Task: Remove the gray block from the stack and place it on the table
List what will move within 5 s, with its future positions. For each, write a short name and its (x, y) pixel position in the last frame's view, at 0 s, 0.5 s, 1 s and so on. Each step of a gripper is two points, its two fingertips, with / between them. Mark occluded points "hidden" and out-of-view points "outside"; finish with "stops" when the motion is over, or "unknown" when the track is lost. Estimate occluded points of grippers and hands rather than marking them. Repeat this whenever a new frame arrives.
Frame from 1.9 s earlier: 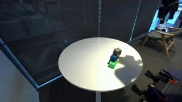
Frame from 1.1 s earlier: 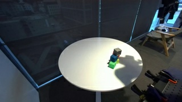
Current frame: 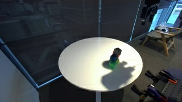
gray block: (117, 52) (117, 52) (117, 52) (117, 52) (117, 52) (117, 52) (117, 52) (117, 52) (117, 52) (117, 51) (115, 48)
gripper: (150, 22)/(143, 25) (142, 28)/(135, 31) (135, 32)/(128, 35) (130, 32)/(123, 35) (124, 36)/(117, 39) (122, 42)/(115, 45) (121, 44)/(114, 47) (121, 46)/(114, 50) (122, 48)/(115, 51) (120, 49)/(116, 51) (118, 46)/(114, 48)

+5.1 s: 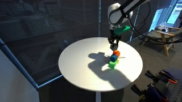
gray block: (114, 47) (113, 42) (117, 37) (123, 36) (128, 37) (130, 40) (131, 43) (131, 43) (131, 44) (128, 45) (128, 48)
gripper: (117, 45)/(113, 46) (117, 40)/(113, 41) (120, 36)/(116, 37) (127, 34)/(122, 35) (131, 35)/(126, 37) (134, 39)/(129, 40) (135, 42)/(130, 43) (135, 42)/(130, 43) (134, 42)/(130, 43) (132, 44)/(127, 45) (131, 47)/(127, 49)

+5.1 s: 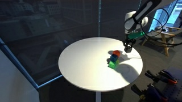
gray block: (128, 49) (128, 50) (128, 51) (126, 56) stops
gripper: (131, 48)/(127, 49) (131, 49)/(127, 50) (131, 50)/(127, 51) (133, 49)/(125, 51) (133, 49)/(125, 51) (132, 47)/(125, 49) (132, 44)/(124, 46) (131, 42)/(124, 45) (129, 42)/(123, 45) (128, 41)/(121, 44) (128, 38)/(121, 41)

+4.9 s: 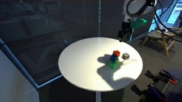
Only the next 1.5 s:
gripper: (128, 39)/(121, 42) (129, 38)/(123, 41) (133, 39)/(126, 41) (134, 39)/(128, 42)

